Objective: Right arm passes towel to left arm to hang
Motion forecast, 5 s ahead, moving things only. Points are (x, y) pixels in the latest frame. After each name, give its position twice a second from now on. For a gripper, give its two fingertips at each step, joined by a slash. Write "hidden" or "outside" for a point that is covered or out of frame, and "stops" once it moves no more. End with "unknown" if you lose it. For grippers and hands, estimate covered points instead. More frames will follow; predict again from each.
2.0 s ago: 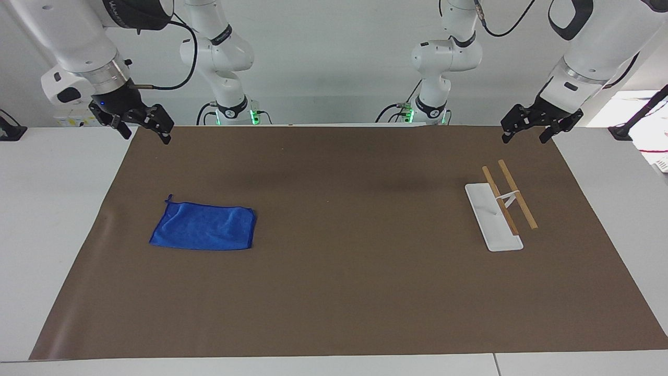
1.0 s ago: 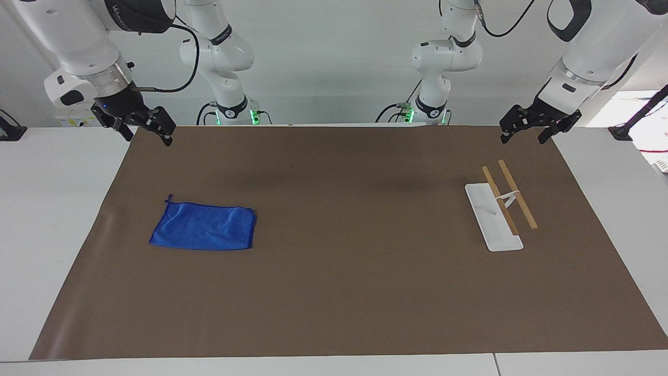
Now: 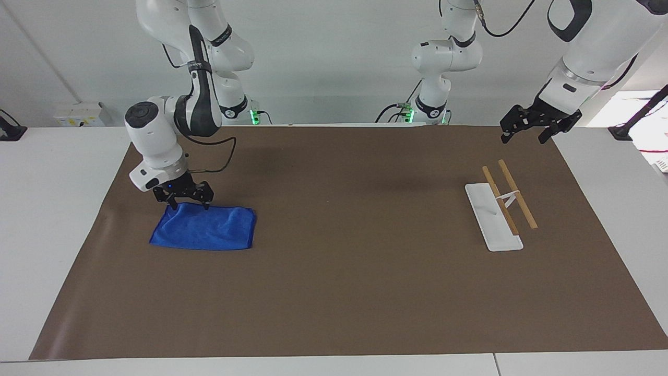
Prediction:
blue towel: (204, 227) (204, 227) (204, 228) (211, 227) (214, 207) (268, 190) (326, 190) (364, 186) (373, 184) (376, 182) (379, 181)
robot's left gripper: (506, 141)/(540, 141) (508, 141)/(542, 140) (506, 140)/(541, 140) (505, 140)/(540, 140) (506, 138)/(540, 138) (502, 139)/(537, 138) (473, 147)/(500, 140) (428, 165)/(439, 146) (417, 175)/(410, 152) (405, 194)/(396, 170) (401, 196)/(396, 186)
robot's right gripper: (177, 208)/(206, 208) (180, 214)/(208, 215) (187, 220)/(200, 221) (190, 211)/(195, 211) (208, 185)/(214, 185) (262, 172)/(266, 173) (325, 172)/(327, 174) (359, 167)/(360, 170) (369, 164)/(369, 167) (374, 161)/(374, 164) (377, 160)/(377, 162)

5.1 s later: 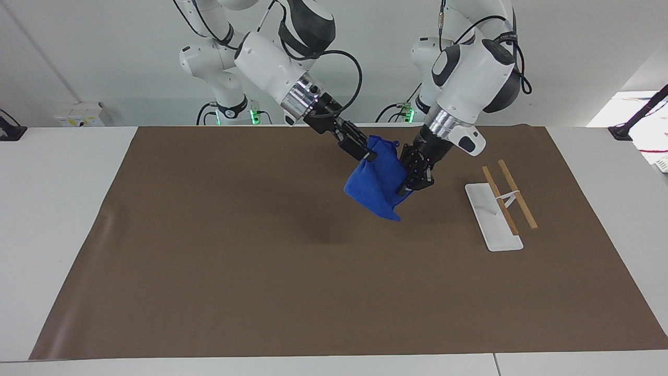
blue towel: (379, 181) (381, 180) (390, 206) (432, 215) (474, 216) (513, 217) (523, 215) (520, 214) (517, 211) (513, 208) (499, 189)
robot's left gripper: (400, 195)/(397, 187) (402, 193)/(402, 192) (412, 196)/(412, 195) (444, 204)/(444, 203) (492, 207)/(491, 206) (547, 204)/(546, 204) (564, 195)/(563, 194) (548, 186)/(548, 186) (534, 181)/(533, 181) (525, 182)/(525, 182) (520, 183)/(520, 182)
robot's right gripper: (377, 160)/(377, 162) (377, 160)/(377, 162) (361, 167)/(364, 174) (270, 197)/(291, 200) (198, 196)/(231, 197) (164, 160)/(200, 163) (141, 139)/(178, 143) (142, 139)/(180, 143) (141, 135)/(179, 139) stops

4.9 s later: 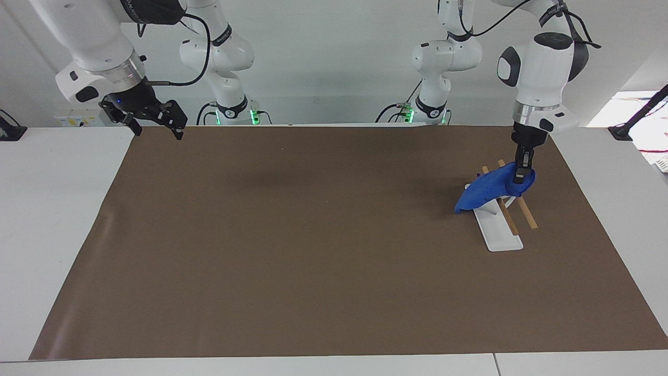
blue towel: (496, 188) (512, 192) (512, 192) (500, 200) stops
robot's left gripper: (518, 183)/(518, 182) (548, 179)/(548, 178) (553, 179)/(552, 177) (566, 181)/(557, 164) (557, 182)/(563, 163) (505, 179)/(533, 171) (501, 155)/(535, 152) (493, 138)/(527, 137) stops

